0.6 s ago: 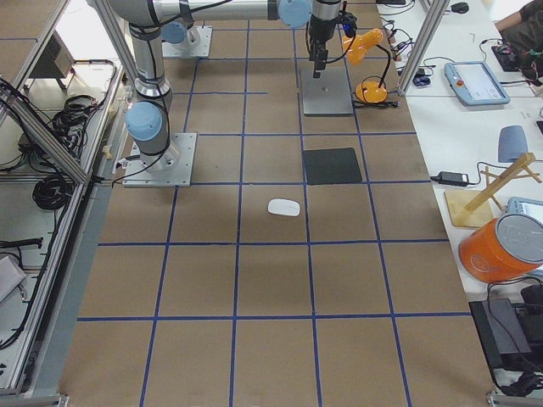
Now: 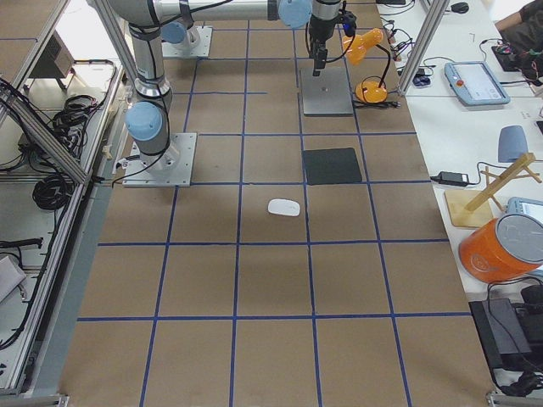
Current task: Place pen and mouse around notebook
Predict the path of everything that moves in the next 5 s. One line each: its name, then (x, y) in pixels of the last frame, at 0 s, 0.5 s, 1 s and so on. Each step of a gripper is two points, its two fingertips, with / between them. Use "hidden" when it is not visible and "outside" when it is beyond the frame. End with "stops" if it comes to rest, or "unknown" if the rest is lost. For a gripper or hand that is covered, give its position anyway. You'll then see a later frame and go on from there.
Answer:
white computer mouse: (284, 207) (284, 207) (284, 207) (284, 207) (284, 207) (284, 207) (304, 185) (325, 163) (331, 157) stops
pink pen: hidden hidden hidden (273, 15) (273, 15) (273, 15) (274, 15) (275, 15) (275, 25) (274, 38) (274, 52)
left gripper: outside outside outside outside outside (277, 17)/(277, 13) (278, 17)/(277, 13) (279, 17)/(277, 13) (279, 26)/(276, 23) (279, 38)/(275, 36) (278, 51)/(273, 49)
right gripper: (316, 76)/(316, 69) (314, 123)/(314, 115) (312, 170)/(311, 161) (306, 198)/(305, 189) (297, 208)/(296, 196) (287, 217)/(287, 204) (307, 194)/(307, 182) (329, 170)/(328, 159) (337, 163)/(336, 152) (340, 163)/(339, 152) (341, 158)/(340, 147)

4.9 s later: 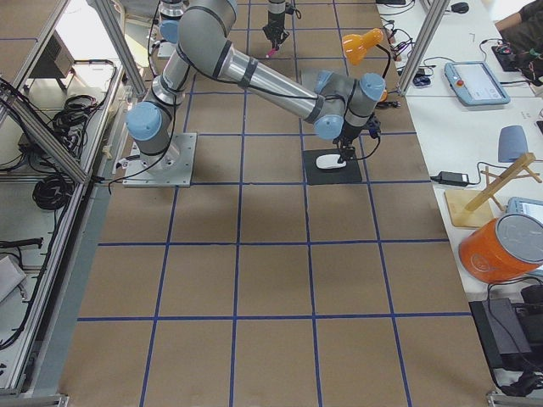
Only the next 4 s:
pink pen: (274, 49) (272, 64) (271, 79) (269, 89) stops
left gripper: (278, 48)/(273, 47) (277, 62)/(271, 61) (275, 76)/(269, 75) (275, 86)/(267, 85) (276, 91)/(265, 89) outside outside outside outside
right gripper: (343, 163)/(342, 152) (330, 134)/(329, 124) (317, 105)/(316, 96) (310, 90)/(310, 81) (310, 86)/(310, 79) (310, 79)/(310, 71) (312, 73)/(311, 66) (314, 73)/(314, 66) (316, 72)/(316, 65)

